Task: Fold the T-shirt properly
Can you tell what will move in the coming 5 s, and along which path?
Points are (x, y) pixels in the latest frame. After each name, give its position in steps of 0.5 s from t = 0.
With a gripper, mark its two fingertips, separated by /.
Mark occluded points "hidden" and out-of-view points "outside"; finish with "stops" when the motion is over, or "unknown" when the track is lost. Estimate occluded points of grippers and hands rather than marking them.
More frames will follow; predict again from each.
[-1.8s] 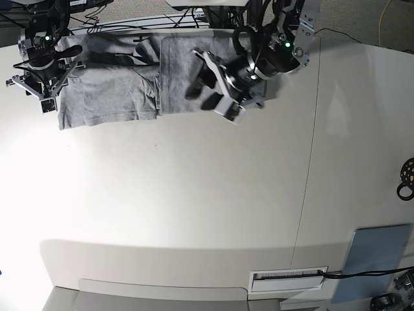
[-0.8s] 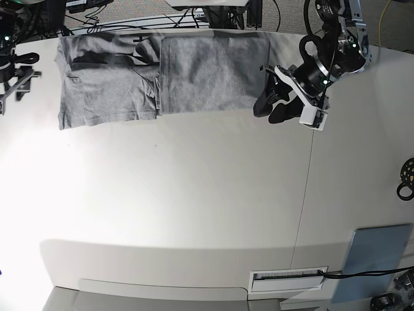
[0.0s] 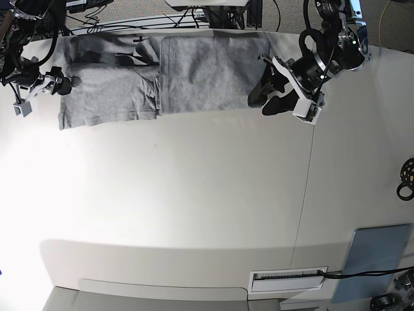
grey T-shirt with black lettering: (160, 77) (160, 77) (161, 77) (162, 76) (160, 75) (127, 83) (154, 79) (174, 77) (182, 78) stops
robot's left gripper: (264, 114)/(251, 106) (264, 114)/(251, 106) (264, 114)/(251, 106) (266, 113)/(253, 105) (266, 113)/(253, 105) (268, 104)/(255, 96) (266, 72)/(254, 65) (227, 65)/(216, 57) (223, 69)/(212, 61) (223, 73)/(212, 65) (224, 73)/(214, 65)
robot's right gripper: (73, 83)/(58, 81) (81, 86)/(68, 83) (86, 83)/(74, 81) (102, 82)/(90, 81) (92, 77)/(90, 77) (63, 99)/(61, 99) (127, 81)/(125, 83) (196, 68)/(193, 70) (214, 70)/(211, 72) (220, 72)/(208, 80) (240, 65)/(223, 82)

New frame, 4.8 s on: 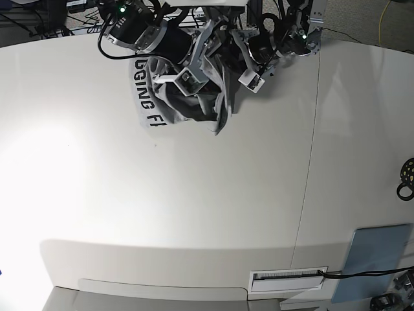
grey T-shirt with black lettering: (183, 80) (183, 80) (184, 80) (184, 80) (184, 79) (185, 79) (185, 79) (185, 79) (190, 81) (198, 85) (203, 87)
robot's left gripper: (223, 73)/(212, 65) (249, 90)/(237, 81) (253, 73)/(242, 63) (203, 51)/(194, 39) (225, 70)/(212, 61) (228, 90)/(214, 82) (242, 118)/(227, 110) (236, 112)/(226, 107) (265, 133)/(263, 133) (286, 134)/(269, 127) (261, 77)/(248, 67)
robot's right gripper: (239, 62)/(222, 79) (205, 91)/(185, 105) (144, 109)/(122, 116) (105, 109)/(83, 111) (72, 103)/(51, 103) (75, 91)/(54, 92) (75, 89)/(54, 90) (75, 91)/(54, 92) stops

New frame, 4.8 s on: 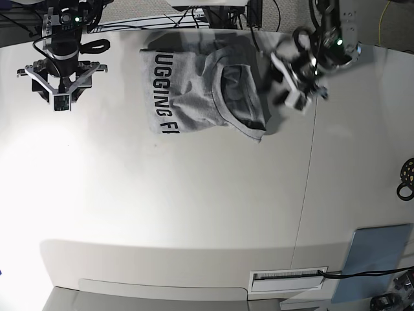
grey T-shirt with black lettering: (203, 87) (203, 87) (206, 84) (210, 80) (227, 90) (244, 100) (254, 106) (254, 107) (244, 113) (234, 117) (234, 117)
robot's left gripper: (273, 104)/(258, 95) (264, 73)/(250, 64) (236, 63)/(234, 61) (266, 53)/(265, 52) (295, 91)/(294, 91) (303, 139)/(301, 139) (322, 154)/(313, 151) (309, 99)/(307, 98) (283, 126)/(282, 125) (277, 126)/(276, 126) (329, 87)/(327, 87)
robot's right gripper: (75, 93)/(54, 94) (75, 93)/(54, 94) (75, 90)/(54, 91) (77, 90)/(57, 92) (77, 90)/(57, 92) (77, 90)/(57, 92) (108, 95)/(88, 98) (159, 93)/(158, 93) (191, 84)/(190, 85) (172, 94)/(172, 94) (108, 79)/(108, 79)

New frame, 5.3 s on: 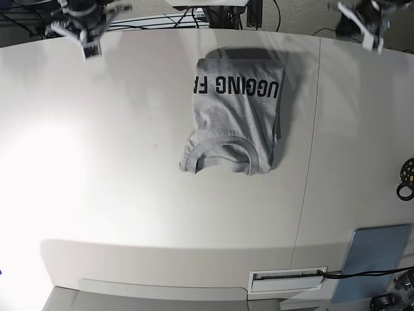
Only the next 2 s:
robot's left gripper: (340, 40)/(339, 39) outside outside outside outside
robot's right gripper: (97, 34)/(96, 34) outside outside outside outside

